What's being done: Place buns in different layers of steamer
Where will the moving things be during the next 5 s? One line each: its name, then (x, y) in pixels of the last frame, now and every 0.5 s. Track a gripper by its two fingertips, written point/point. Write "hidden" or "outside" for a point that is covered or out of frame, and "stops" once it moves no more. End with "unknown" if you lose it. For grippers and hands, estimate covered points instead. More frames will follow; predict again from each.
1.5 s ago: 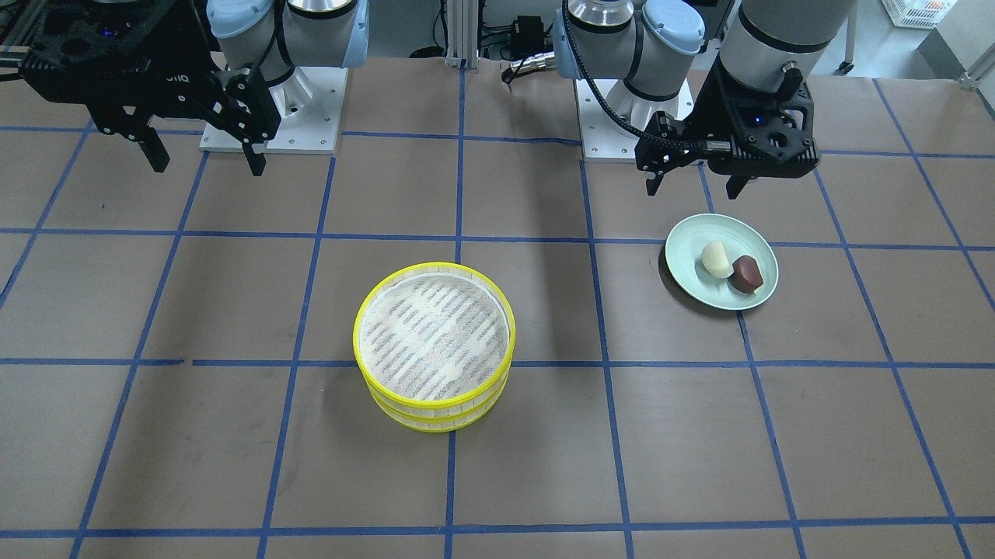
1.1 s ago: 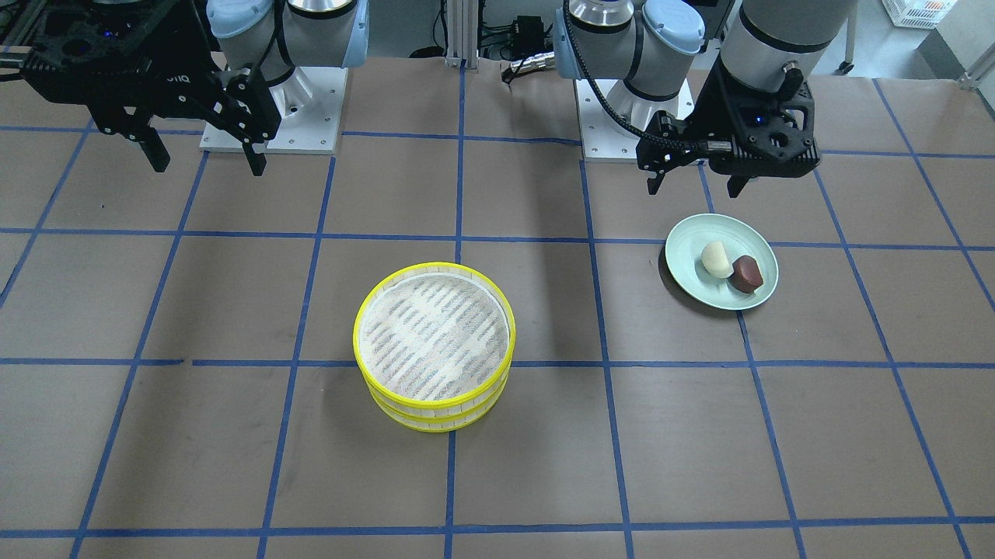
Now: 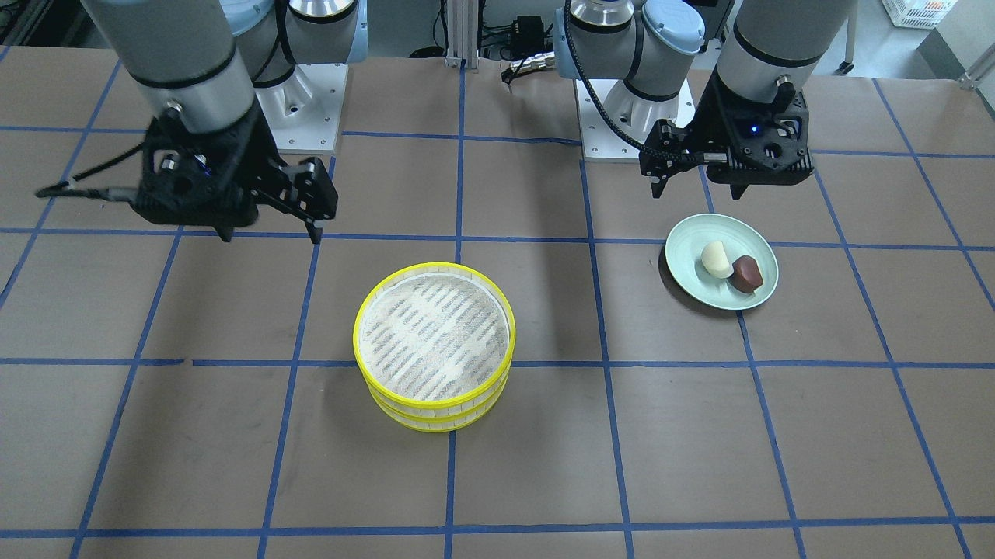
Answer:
yellow-rimmed steamer layer: (434, 340) (434, 340) (435, 340) (436, 340) (438, 339) (389, 333) (332, 326) (304, 325) (275, 325) (264, 325) (265, 324)
white bun: (715, 259) (715, 259) (715, 259) (715, 259) (715, 259) hidden hidden hidden (715, 279) (671, 293) (593, 315)
robot's left gripper: (732, 196)/(661, 196) (763, 209)/(696, 210) (765, 235)/(707, 239) (748, 252)/(696, 257) (733, 260)/(685, 265) (740, 250)/(694, 256) (729, 250)/(695, 255) (715, 253)/(708, 254) (719, 261)/(715, 262) (676, 280)/(673, 280) (588, 310)/(585, 310)
robot's right gripper: (349, 273)/(274, 272) (379, 325)/(314, 325) (387, 332)/(331, 332) (368, 334)/(348, 334) (361, 334)/(354, 334) (343, 325)/(337, 325) (243, 334)/(237, 335) (186, 338)/(179, 340) stops

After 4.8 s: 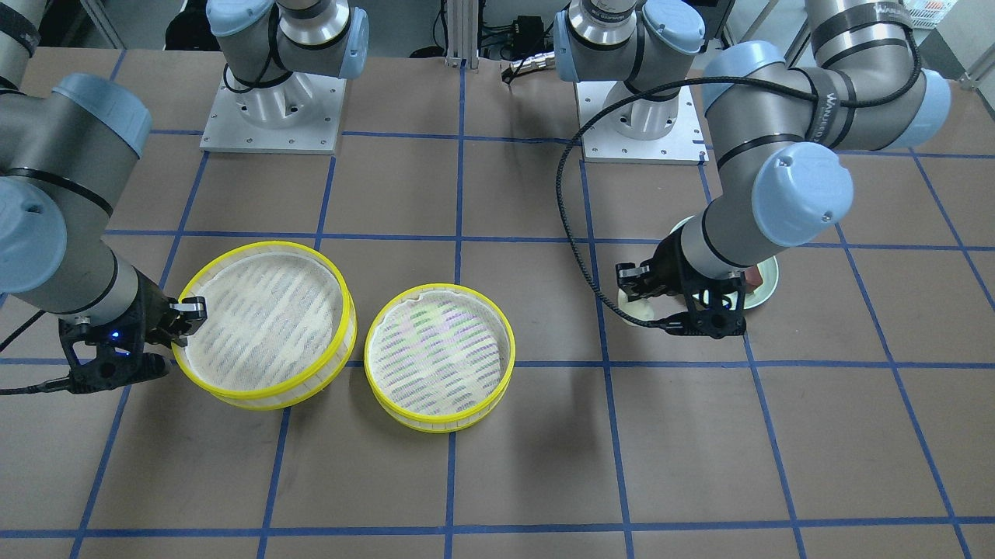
yellow-rimmed steamer layer: (264, 325) (266, 323) (270, 324) (274, 327) (278, 329) (341, 334) (384, 336) (412, 337) (440, 338) stops
white bun: (634, 304) (550, 325) (498, 346) (469, 365) (440, 384) (436, 393) hidden hidden hidden hidden hidden
robot's left gripper: (632, 296)/(629, 296) (548, 318)/(545, 318) (480, 312)/(477, 312) (463, 328)/(456, 326) (497, 338)/(445, 326) (590, 337)/(530, 334) (688, 306)/(630, 312) (749, 281)/(700, 286) (764, 262)/(718, 269) (770, 266)/(726, 275) (761, 270)/(721, 278)
robot's right gripper: (183, 337)/(176, 339) (186, 336)/(180, 337) (187, 336)/(180, 337) (186, 335)/(179, 337) (192, 334)/(185, 335) (253, 331)/(247, 331) (333, 322)/(327, 322) (359, 328)/(353, 328) (365, 329)/(359, 329) (366, 332)/(360, 332) (364, 337)/(358, 337)

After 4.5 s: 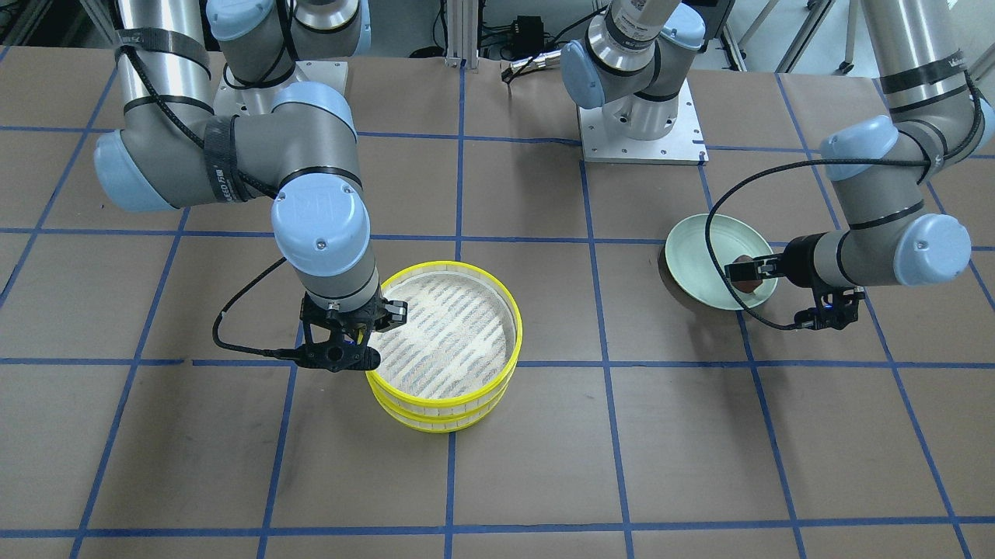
brown bun: (746, 275) (742, 273) (739, 271) (741, 267) (726, 267) (703, 269) (656, 273) (577, 281) (497, 289) (476, 299) (475, 308)
robot's left gripper: (770, 265)/(727, 275) (761, 270)/(721, 278) (742, 265)/(727, 267) (747, 261)/(740, 262) (726, 262)/(720, 263) (715, 259)/(709, 260) (653, 262)/(647, 264) (570, 277)/(564, 278) (492, 283)/(486, 284) (477, 299)/(461, 299) (495, 296)/(435, 299)
robot's right gripper: (366, 332)/(360, 332) (364, 337)/(358, 337) (363, 339)/(357, 339) (363, 337)/(357, 337) (363, 335)/(357, 335) (362, 334)/(356, 333) (378, 326)/(332, 324) (354, 245)/(279, 243) (331, 152)/(246, 149) stops

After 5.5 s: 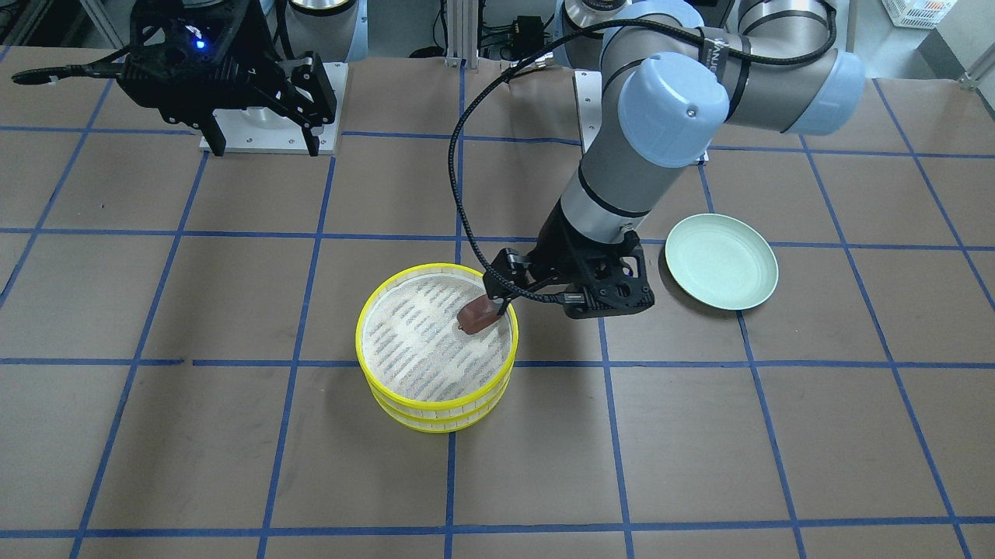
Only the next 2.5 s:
robot's left gripper: (560, 302)/(497, 308) (654, 270)/(584, 273) (719, 211)/(644, 212) (735, 183)/(658, 185) (721, 185)/(646, 185) (720, 187)/(645, 187)

